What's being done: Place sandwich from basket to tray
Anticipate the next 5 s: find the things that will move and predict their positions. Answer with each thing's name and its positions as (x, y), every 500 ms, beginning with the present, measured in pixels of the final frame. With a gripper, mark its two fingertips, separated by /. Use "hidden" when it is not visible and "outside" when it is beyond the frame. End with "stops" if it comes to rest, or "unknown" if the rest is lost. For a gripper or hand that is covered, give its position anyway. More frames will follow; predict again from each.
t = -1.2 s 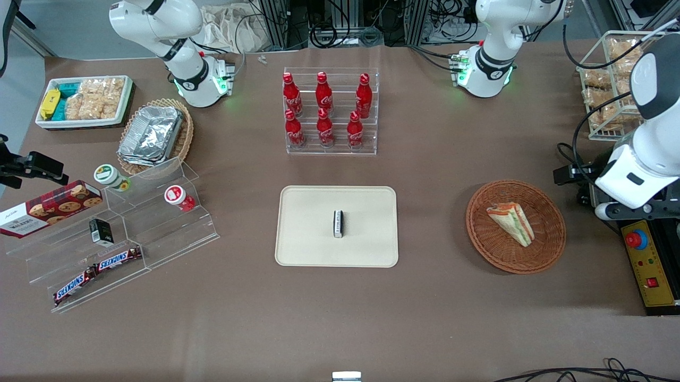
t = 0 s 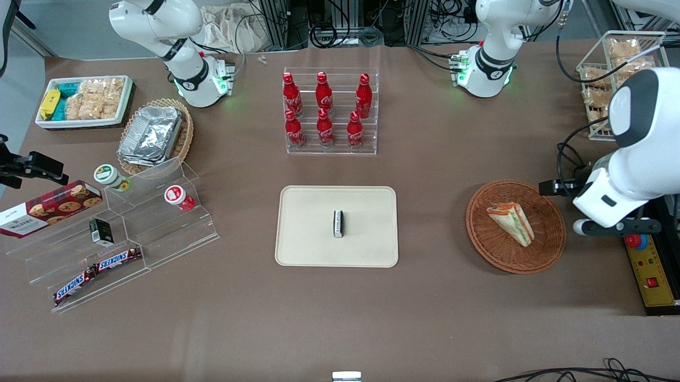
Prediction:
wrapped triangular sandwich: (512, 223) (512, 223) (512, 223) (512, 223) (513, 222) (513, 221) (524, 207) (524, 194) (474, 199) (412, 212) hidden
gripper: (546, 198)/(587, 196) (524, 203)/(560, 199) (513, 224)/(540, 212) (508, 228)/(530, 212) (506, 226)/(526, 211) (511, 224)/(520, 217) (521, 210)/(526, 207) (530, 191)/(535, 188) (465, 185)/(471, 184) (404, 207)/(410, 206) (384, 217)/(389, 216)

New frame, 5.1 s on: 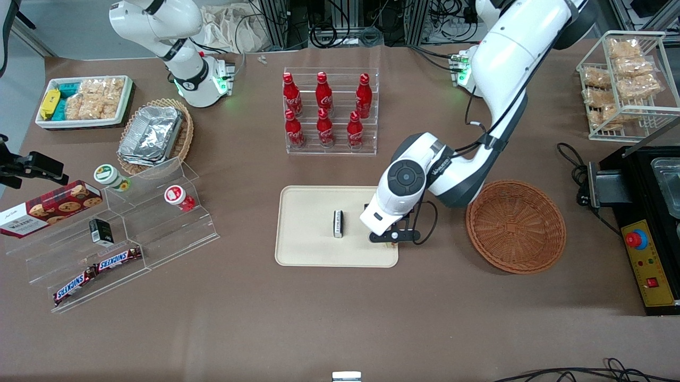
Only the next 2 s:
gripper: (383, 218)/(388, 218) (378, 220)/(383, 220) (371, 220)/(385, 220) (391, 220)/(422, 217) (454, 206)/(492, 202)

